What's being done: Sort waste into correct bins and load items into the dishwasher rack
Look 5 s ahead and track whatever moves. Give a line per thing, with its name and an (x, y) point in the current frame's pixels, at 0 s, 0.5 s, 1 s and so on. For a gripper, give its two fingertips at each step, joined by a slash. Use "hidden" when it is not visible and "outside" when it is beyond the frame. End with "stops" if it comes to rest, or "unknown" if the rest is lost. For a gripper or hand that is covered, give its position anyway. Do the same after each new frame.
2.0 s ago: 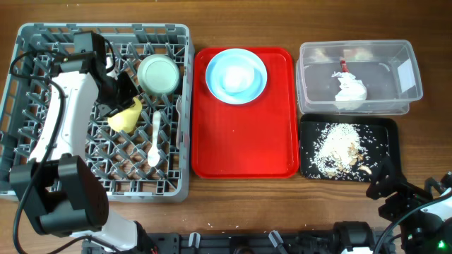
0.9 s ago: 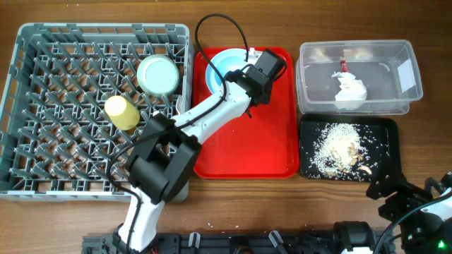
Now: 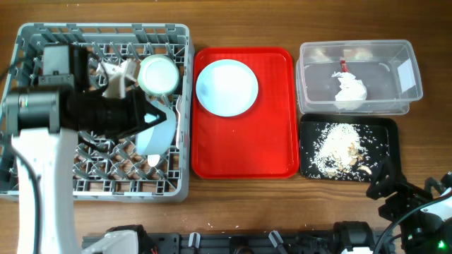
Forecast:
light blue bowl: (156, 129) (158, 144) (160, 154) (162, 164) (162, 164) (162, 164) (156, 160) stops
light blue plate: (227, 87) (227, 87) (227, 87) (227, 87) (227, 87) (227, 87) (227, 87) (227, 87) (217, 83) (196, 81) (161, 99)
robot's left gripper: (166, 116)/(166, 116) (152, 132)/(152, 132) (155, 139)/(155, 139) (123, 128)/(129, 107) (184, 141)/(184, 141) (176, 162)/(176, 162) (195, 98)/(205, 94) (255, 97)/(270, 97) (259, 108)/(259, 108) (192, 68)/(192, 68) (161, 77)/(161, 77)

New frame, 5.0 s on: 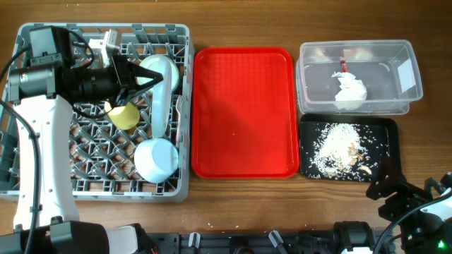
light blue plate: (161, 99) (158, 98) (155, 106) (157, 109) (150, 110) (132, 111) (129, 109) stops
robot's left gripper: (161, 77)/(161, 77) (163, 77)/(163, 77) (156, 85)/(156, 85) (131, 87)/(143, 73) (192, 100)/(195, 99) (107, 93)/(122, 84) (102, 99)/(139, 77) stops
robot's right gripper: (385, 158)/(428, 179) (385, 158)/(428, 179) (385, 158)/(429, 179) (385, 158)/(429, 179) (385, 158)/(428, 179) (385, 158)/(428, 179) (385, 158)/(428, 179) (385, 158)/(428, 179) (387, 151)/(430, 172) (354, 123)/(399, 120) (318, 130)/(356, 128)

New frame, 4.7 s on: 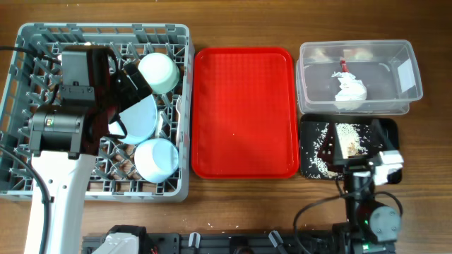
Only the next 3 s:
robot's left gripper: (103, 98)/(140, 77) (103, 98)/(140, 77) (103, 98)/(140, 77) (81, 119)/(121, 96) (73, 159)/(107, 146) (107, 125)/(137, 124) (119, 138)/(147, 130)
robot's right gripper: (331, 123)/(371, 120) (317, 130)/(355, 128) stops

